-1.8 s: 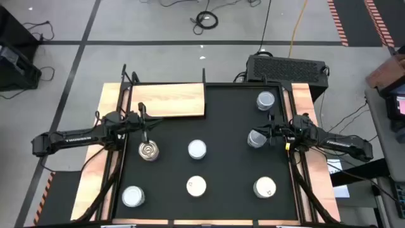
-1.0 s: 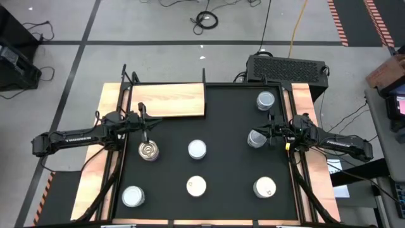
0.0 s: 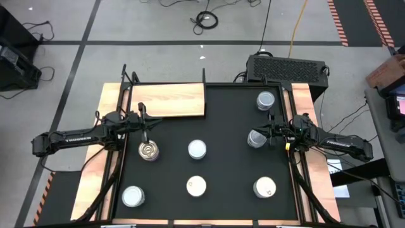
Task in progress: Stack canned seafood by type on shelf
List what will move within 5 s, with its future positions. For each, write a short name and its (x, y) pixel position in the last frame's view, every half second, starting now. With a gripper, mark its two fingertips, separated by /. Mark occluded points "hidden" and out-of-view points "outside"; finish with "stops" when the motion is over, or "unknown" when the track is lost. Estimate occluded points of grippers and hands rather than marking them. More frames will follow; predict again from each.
left gripper: (163, 119)/(163, 119) (163, 119)/(163, 119) (163, 119)/(163, 119) (163, 119)/(163, 119) (163, 119)/(163, 119) (163, 119)/(163, 119) (164, 119)/(164, 119) (165, 131)/(165, 128) (169, 140)/(171, 133) (177, 144)/(180, 132) (181, 144)/(184, 131)
right gripper: (252, 129)/(252, 129) (252, 129)/(252, 129) (252, 129)/(252, 129) (252, 129)/(252, 129) (255, 124)/(255, 124) (257, 120)/(257, 120) (255, 118)/(255, 118) (245, 134)/(244, 129) (235, 143)/(234, 135) (228, 141)/(226, 132) (229, 132)/(230, 123)

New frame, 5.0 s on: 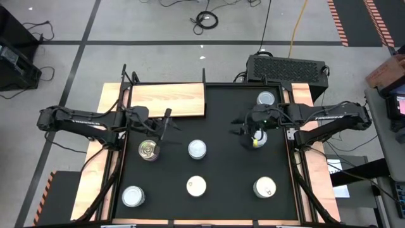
right gripper: (229, 132)/(230, 123) (239, 130)/(241, 124) (244, 134)/(246, 127) (247, 136)/(249, 129) (248, 137)/(249, 130) (243, 137)/(244, 130) (243, 137)/(245, 129) (247, 136)/(248, 128) (255, 133)/(255, 126) (260, 133)/(260, 126) (262, 136)/(262, 129)

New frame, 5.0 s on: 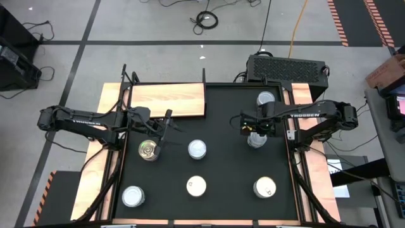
silver seafood can: (257, 138) (257, 138) (257, 138) (255, 138) (250, 138) (246, 138) stops
left gripper: (182, 144)/(185, 132) (182, 144)/(185, 132) (182, 144)/(185, 132) (182, 144)/(185, 132) (182, 144)/(185, 132) (182, 144)/(185, 132) (182, 144)/(185, 132) (183, 144)/(185, 132) (184, 143)/(187, 131) (186, 142)/(188, 131) (192, 141)/(193, 130)
right gripper: (262, 136)/(262, 129) (263, 137)/(263, 130) (265, 137)/(265, 130) (263, 137)/(263, 130) (259, 137)/(258, 130) (255, 136)/(254, 129) stops

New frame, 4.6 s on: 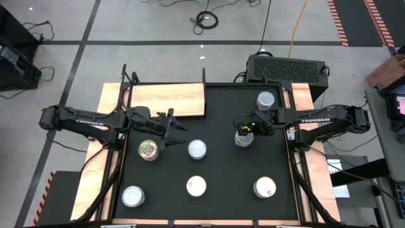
silver seafood can: (244, 137) (244, 137) (244, 137) (242, 138) (239, 139) (239, 138) (237, 138) stops
left gripper: (187, 142)/(189, 130) (193, 141)/(195, 130) (200, 139)/(201, 129) (205, 137)/(206, 127) (206, 136)/(206, 125) (206, 136)/(206, 125) (206, 136)/(206, 125) (207, 138)/(207, 129) stops
right gripper: (253, 136)/(252, 129) (252, 136)/(252, 129) (252, 136)/(251, 130) (250, 137)/(249, 130) (246, 138)/(245, 131) (247, 138)/(245, 131) (245, 136)/(244, 130) (244, 136)/(243, 130) (245, 137)/(244, 130) (245, 137)/(244, 131) (242, 139)/(240, 132)

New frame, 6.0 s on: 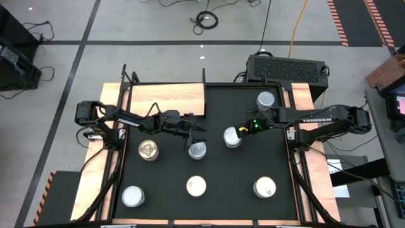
left gripper: (208, 140)/(208, 131) (222, 135)/(221, 126) (227, 134)/(225, 126) (228, 135)/(227, 128) (227, 133)/(227, 128) stops

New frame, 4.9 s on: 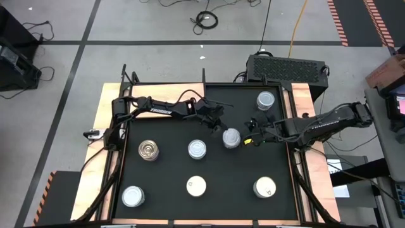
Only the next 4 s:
right gripper: (242, 137)/(240, 132) (240, 141)/(238, 134) (241, 145)/(240, 139) (243, 148)/(242, 144) (242, 150)/(242, 146) (242, 151)/(241, 147) (241, 144)/(240, 139) stops

